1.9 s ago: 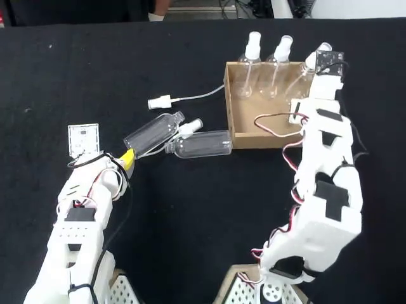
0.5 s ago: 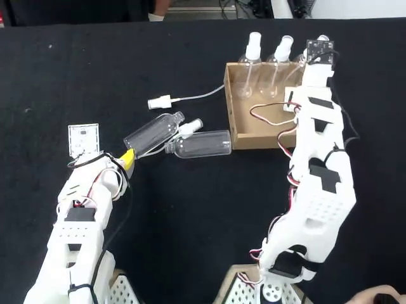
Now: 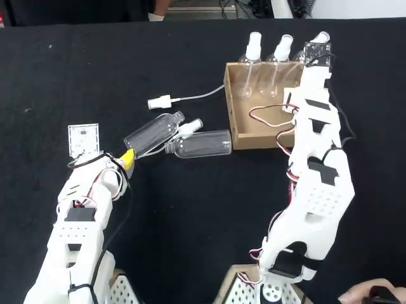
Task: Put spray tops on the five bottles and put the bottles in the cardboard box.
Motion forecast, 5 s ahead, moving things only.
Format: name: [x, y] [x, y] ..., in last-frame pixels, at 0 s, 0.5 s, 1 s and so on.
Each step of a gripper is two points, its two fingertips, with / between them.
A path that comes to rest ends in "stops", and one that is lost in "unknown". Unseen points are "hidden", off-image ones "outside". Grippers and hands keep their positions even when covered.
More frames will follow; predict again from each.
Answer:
clear plastic bottle: [200, 144] [200, 144] [200, 144] [200, 144] [200, 144] [200, 144] hidden hidden hidden [222, 176] [266, 192]
left gripper: [107, 156]/[133, 149] [107, 156]/[133, 149] [107, 156]/[133, 149] [107, 156]/[133, 149] [107, 156]/[133, 149] [107, 156]/[133, 149] [97, 155]/[123, 147] [91, 154]/[118, 145] stops
right gripper: [302, 80]/[311, 81] [302, 80]/[311, 81] [305, 80]/[315, 81] [296, 96]/[309, 96] [277, 127]/[297, 125] [198, 162]/[219, 149] [191, 158]/[210, 139] [188, 160]/[205, 139] [192, 172]/[207, 153] [216, 184]/[230, 168] [258, 197]/[274, 183]

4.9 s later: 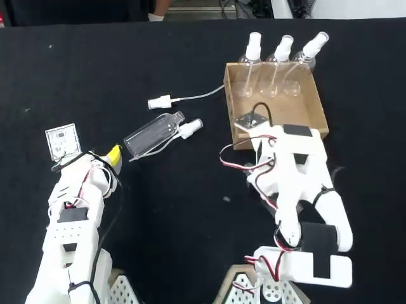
clear plastic bottle: [266, 189] [265, 201] [269, 198] [269, 199] [264, 186] [260, 161] [257, 136] [282, 130] [288, 129] stops
left gripper: [91, 154]/[118, 145] [91, 154]/[118, 145] [91, 154]/[118, 145] [91, 154]/[118, 145] [91, 154]/[118, 145] [114, 157]/[140, 155] [136, 161]/[163, 164] [172, 141]/[196, 152] [184, 128]/[206, 141] [185, 127]/[202, 144] [177, 148]/[187, 159]
right gripper: [259, 194]/[275, 180] [257, 205]/[273, 191] [260, 201]/[277, 187] [260, 200]/[280, 188] [252, 186]/[275, 175] [248, 165]/[272, 158] [243, 145]/[270, 141] [267, 138]/[294, 139] [273, 137]/[301, 139] stops

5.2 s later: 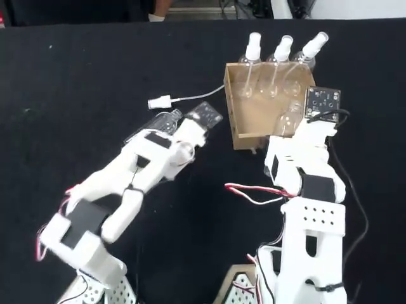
clear plastic bottle: [288, 129] [288, 128] [288, 127] [288, 127] [270, 133] [252, 138] [235, 143] [223, 149] [211, 155] stops
white spray top with tube: hidden [150, 209] [152, 203] [151, 200] [159, 155] [167, 109] [174, 73] [178, 72] [181, 71] [188, 82] [199, 111]
left gripper: [173, 161]/[179, 167] [162, 196]/[169, 203] [173, 191]/[182, 198] [170, 186]/[180, 192] [168, 137]/[183, 141] [166, 87]/[186, 89] [165, 47]/[189, 48] [166, 47]/[191, 47] [167, 46]/[192, 47] [175, 57]/[199, 59] [189, 88]/[217, 93]
right gripper: [273, 136]/[301, 139] [273, 136]/[301, 138] [273, 135]/[301, 137] [273, 135]/[301, 137] [254, 139]/[283, 138] [236, 142]/[266, 139] [218, 146]/[250, 141] [206, 152]/[238, 143] [194, 158]/[226, 146] stops

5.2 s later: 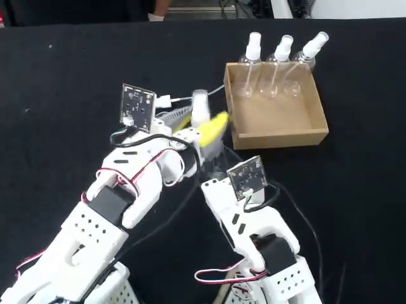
clear plastic bottle: [209, 156] [209, 156] [216, 155] [224, 153] [325, 143] [382, 137] [398, 145] [394, 156] [390, 161] [391, 171] [391, 167]
white spray top with tube: [204, 127] [206, 134] [213, 131] [221, 128] [330, 112] [379, 106] hidden hidden [402, 151] [405, 168] [405, 165]
left gripper: [196, 106]/[227, 113] [151, 88]/[193, 91] [123, 91]/[167, 93] [95, 94]/[140, 95] [91, 147]/[124, 140] stops
right gripper: [192, 159]/[224, 147] [192, 159]/[224, 147] [199, 155]/[232, 144] [206, 152]/[240, 142] [301, 133]/[348, 138] [360, 129]/[396, 144] [383, 137]/[405, 153] [381, 144]/[403, 162] [377, 149]/[397, 169] [380, 156]/[399, 179] [383, 150]/[403, 175]

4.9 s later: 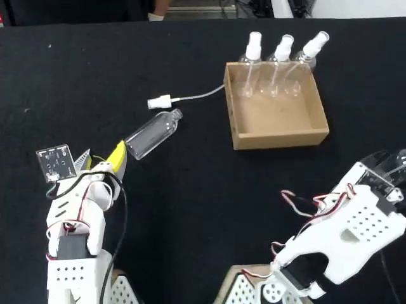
right gripper: [383, 151]/[402, 176] [383, 146]/[405, 171] [383, 146]/[405, 171] [379, 146]/[403, 171] [377, 146]/[402, 168] [374, 149]/[400, 171] [371, 151]/[398, 172] [372, 150]/[398, 170] [373, 149]/[400, 167] [374, 147]/[401, 165] [377, 151]/[402, 162]

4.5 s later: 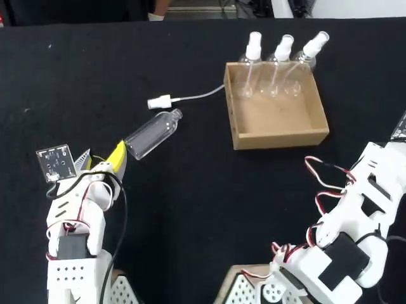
white spray top with tube: hidden hidden hidden [369, 103] [369, 103] [369, 103] [366, 103] [374, 103] [381, 104] [378, 104] [374, 103]
right gripper: [374, 147]/[401, 165] [377, 151]/[402, 162] [379, 155]/[404, 158] [380, 156]/[404, 154] [376, 146]/[400, 143] [371, 136]/[397, 133] [363, 130]/[390, 127] [377, 135]/[400, 129] [390, 141]/[405, 133] [385, 140]/[403, 130] [380, 136]/[400, 125]

